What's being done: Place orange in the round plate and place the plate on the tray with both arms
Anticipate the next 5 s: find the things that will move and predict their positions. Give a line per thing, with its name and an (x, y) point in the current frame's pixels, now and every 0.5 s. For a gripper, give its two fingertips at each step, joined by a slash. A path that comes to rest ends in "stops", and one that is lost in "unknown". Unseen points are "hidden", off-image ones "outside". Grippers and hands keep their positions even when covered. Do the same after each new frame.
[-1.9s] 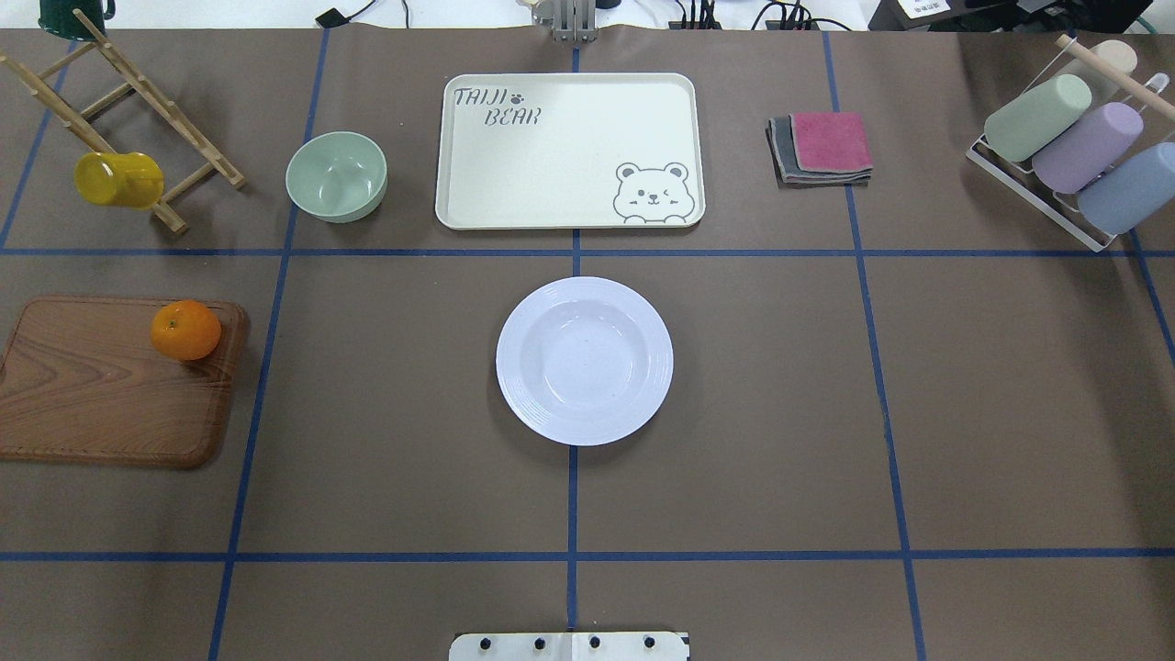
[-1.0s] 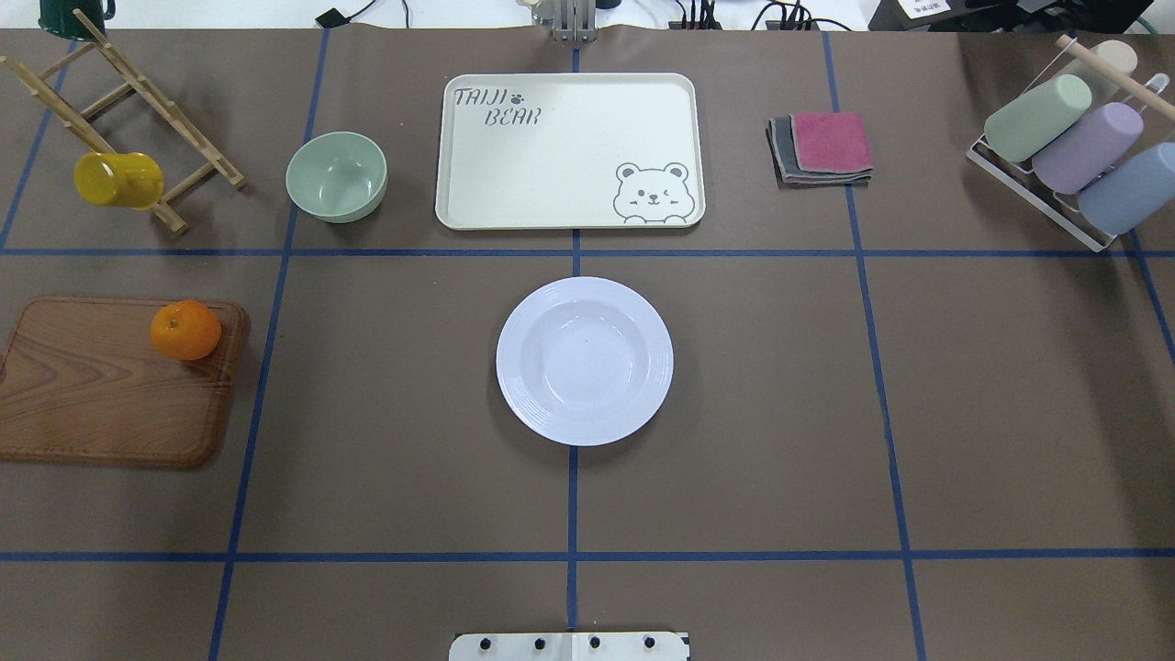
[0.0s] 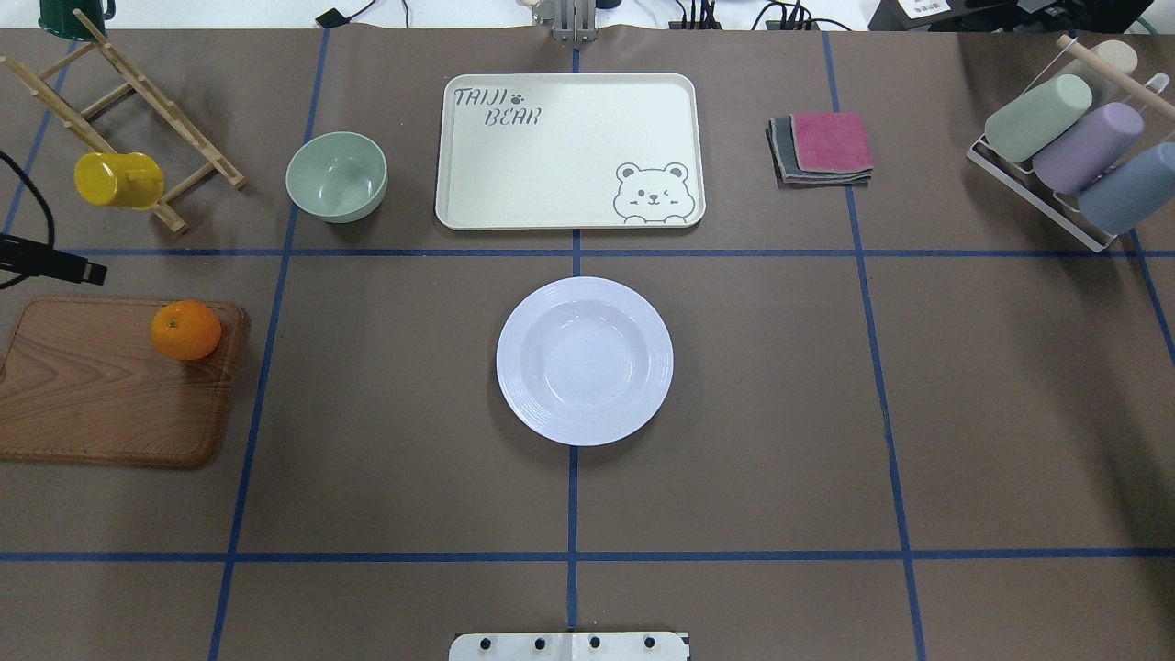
orange: (185, 330) (185, 330) (205, 322) (240, 307) (305, 301) (481, 325) (566, 352) (591, 366) stops
robot's left gripper: (31, 253)/(91, 270) (123, 295)/(184, 310) (148, 317)/(210, 333) (168, 318)/(218, 332) (273, 291)/(327, 298) (451, 322)/(510, 323) (548, 354)/(604, 353) (550, 354)/(621, 354) (406, 268)/(480, 281) (119, 188)/(192, 218) outside
robot's right gripper: outside outside outside outside outside (1152, 255)/outside (1093, 242)/(1159, 255) (1029, 231)/(1093, 253) (950, 234)/(1003, 274) (860, 264)/(899, 318) (801, 321)/(832, 377)

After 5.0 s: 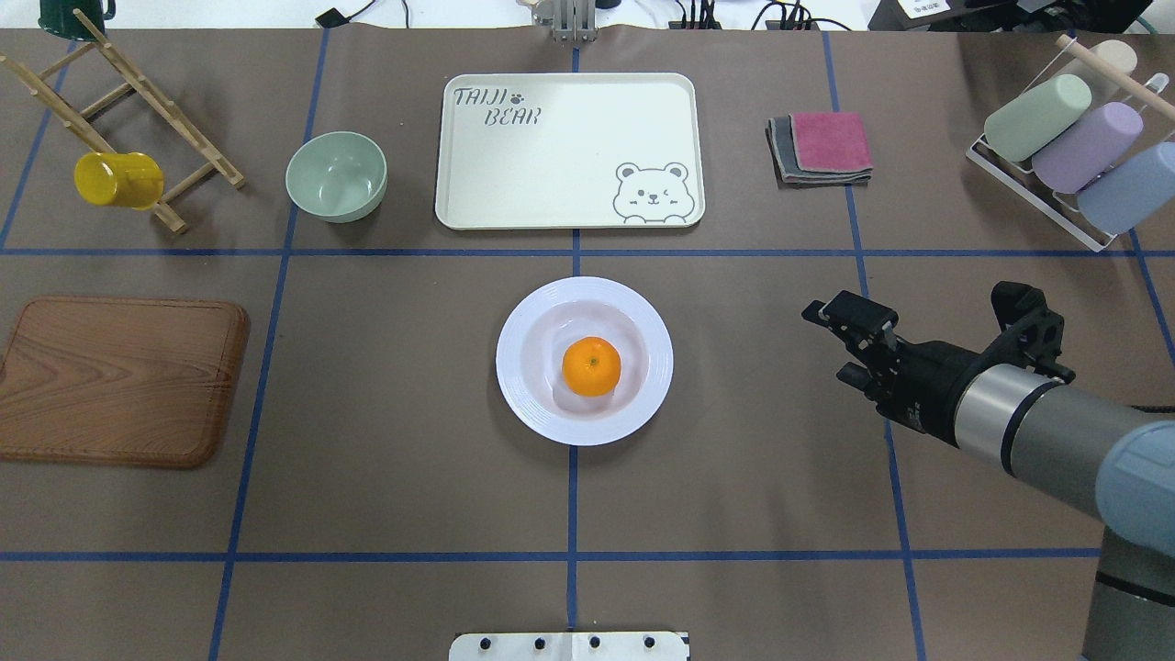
orange: (591, 367) (591, 367) (591, 367) (591, 367) (588, 363) (584, 358) (577, 325) (596, 206) (597, 122) (580, 106) (572, 120)
white round plate: (584, 360) (584, 360) (584, 360) (584, 360) (581, 357) (580, 355) (572, 330) (590, 218) (589, 138) (570, 122) (560, 136)
robot's right gripper: (806, 315)/(838, 371) (726, 377)/(749, 426) (663, 385)/(680, 428) (636, 383)/(656, 424) (618, 377)/(635, 411) (613, 374)/(629, 407) (614, 361)/(617, 368) (631, 256)/(632, 262) (629, 160)/(630, 166) (598, 152)/(599, 157) (573, 165)/(587, 196)

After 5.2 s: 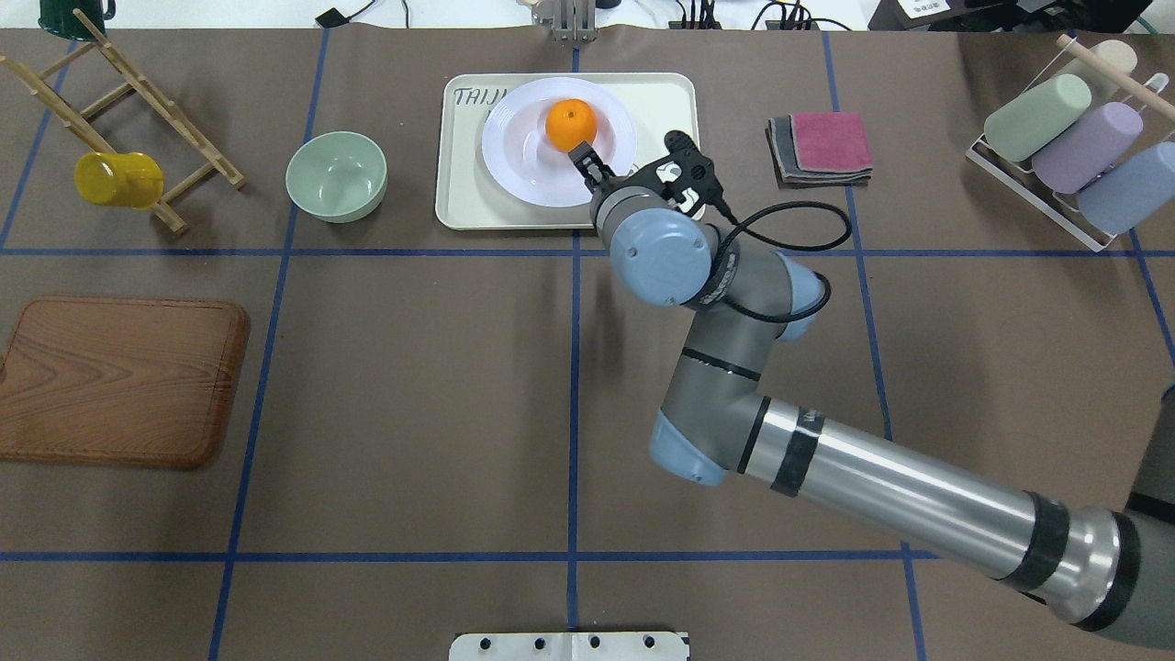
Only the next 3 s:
robot's right gripper: (593, 164)/(626, 209) (741, 113)/(805, 149) (1013, 114)/(1092, 119) outside outside outside outside

